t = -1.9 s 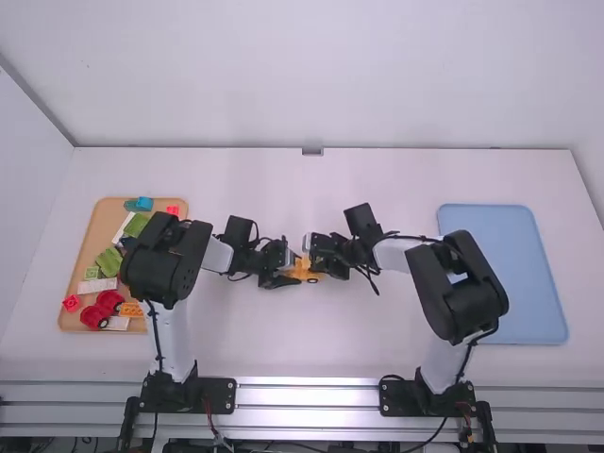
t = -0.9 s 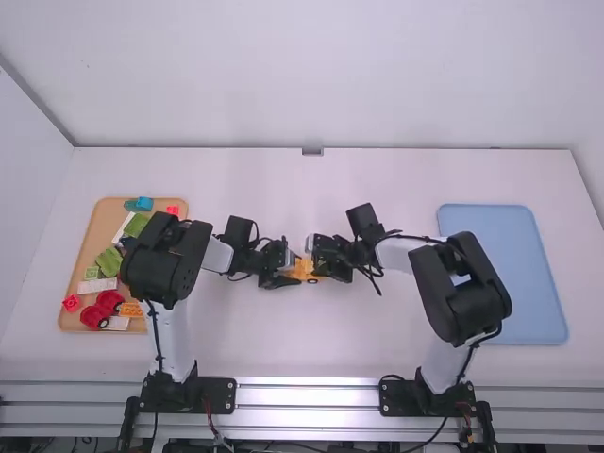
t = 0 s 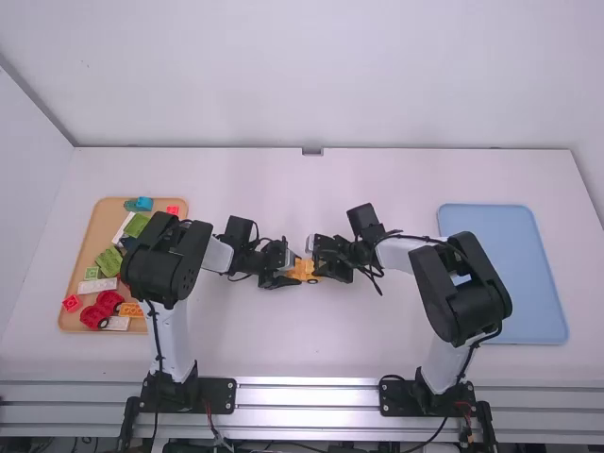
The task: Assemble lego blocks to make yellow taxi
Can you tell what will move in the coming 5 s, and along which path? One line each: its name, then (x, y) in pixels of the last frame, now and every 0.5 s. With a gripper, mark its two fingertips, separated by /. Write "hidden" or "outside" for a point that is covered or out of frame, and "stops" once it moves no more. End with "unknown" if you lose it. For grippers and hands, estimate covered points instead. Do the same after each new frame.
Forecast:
robot's right gripper: (313, 273)/(314, 261) (313, 274)/(314, 260) (312, 270)/(313, 261) (308, 273)/(310, 253) (309, 260)/(309, 260) (312, 263)/(312, 263) (309, 264)/(309, 264) (307, 265)/(307, 265) (309, 265)/(309, 265) (307, 261)/(307, 261) (305, 244)/(312, 216)

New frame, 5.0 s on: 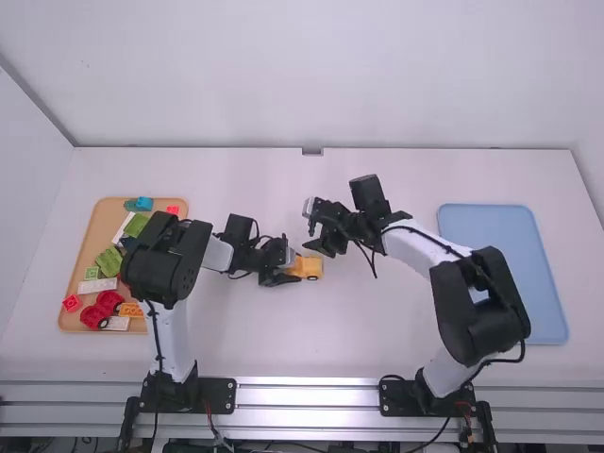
robot's left gripper: (301, 258)/(301, 279) (299, 251)/(300, 285) (249, 218)/(269, 246) (157, 231)/(192, 219) (143, 238)/(170, 212) (145, 249)/(160, 222) (152, 261)/(159, 240) (156, 263)/(161, 245) (159, 267)/(164, 249) (161, 259)/(162, 254) (161, 255)/(162, 247)
robot's right gripper: (305, 244)/(312, 216) (320, 242)/(338, 212) (321, 237)/(340, 207) (325, 224)/(349, 196) (325, 224)/(350, 197) (325, 224)/(350, 197) (328, 223)/(353, 197) stops

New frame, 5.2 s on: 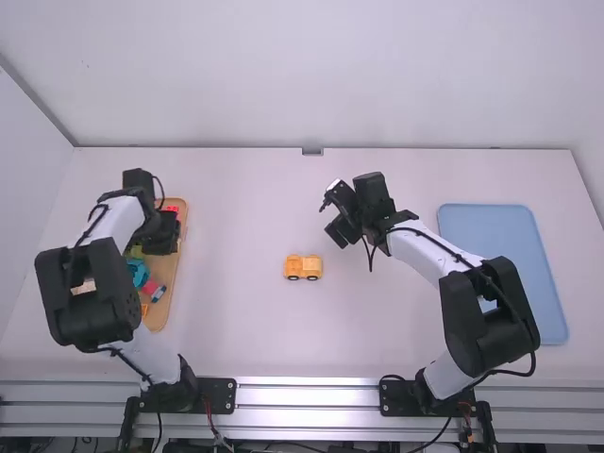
robot's left gripper: (174, 249)/(176, 240) (249, 245)/(251, 236) (260, 265)/(262, 256) (262, 274)/(266, 252) (257, 278)/(266, 245) (225, 197)/(263, 190) (249, 201)/(261, 230) (265, 236)/(259, 272) (266, 243)/(264, 277) (267, 253)/(264, 278) (266, 260)/(265, 270)
robot's right gripper: (329, 227)/(354, 201) (329, 228)/(354, 202) (329, 228)/(354, 202) (329, 228)/(354, 201) (329, 228)/(355, 202) (329, 228)/(354, 201) (329, 228)/(354, 202) (320, 230)/(343, 203) (318, 234)/(340, 207) (310, 261)/(321, 227) (310, 277)/(317, 241)

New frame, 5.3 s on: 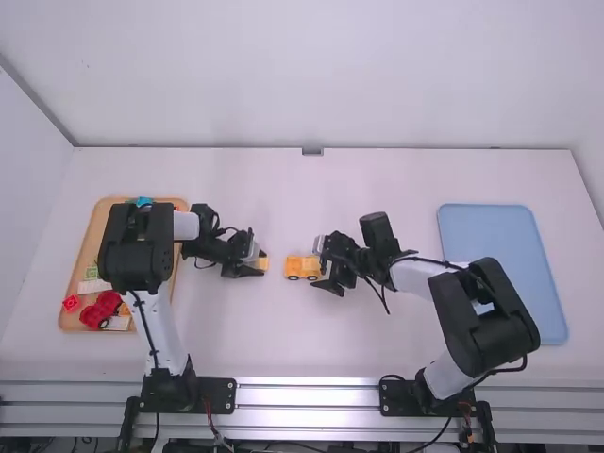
small yellow lego block: (261, 263) (261, 262) (261, 263) (268, 264) (282, 261) (290, 258) (292, 255) (294, 253) (295, 253) (295, 255) (298, 259)
robot's left gripper: (266, 256)/(264, 273) (262, 253)/(261, 270) (263, 260)/(263, 269) (267, 257)/(266, 266) (282, 254)/(280, 263) (292, 258)/(291, 267) (296, 254)/(296, 263) (295, 249)/(295, 258) (294, 252)/(294, 261) (296, 254)/(296, 263) (299, 258)/(299, 267)
robot's right gripper: (312, 282)/(318, 247) (311, 281)/(317, 244) (310, 282)/(316, 246) (306, 281)/(310, 246) (305, 284)/(308, 249) (305, 284)/(305, 252) (305, 282)/(305, 257) (305, 279)/(306, 257) stops

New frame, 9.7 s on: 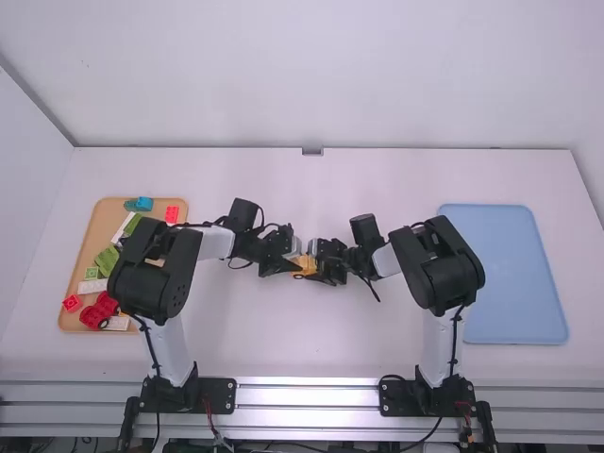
robot's left gripper: (302, 259)/(302, 268) (303, 258)/(302, 269) (305, 253)/(304, 276) (301, 256)/(301, 256) (303, 258)/(303, 258) (303, 258)/(303, 258) (304, 259)/(304, 259) (304, 255)/(304, 255) (275, 204)/(280, 237) (238, 189)/(262, 207) (154, 244)/(171, 213)
robot's right gripper: (306, 276)/(307, 255) (306, 276)/(307, 255) (305, 277)/(306, 256) (305, 277)/(306, 256) (305, 276)/(306, 255) (305, 276)/(306, 255) (306, 276)/(307, 255) (305, 275)/(306, 254) (305, 276)/(306, 252) (307, 276)/(314, 244) (321, 254)/(334, 220)

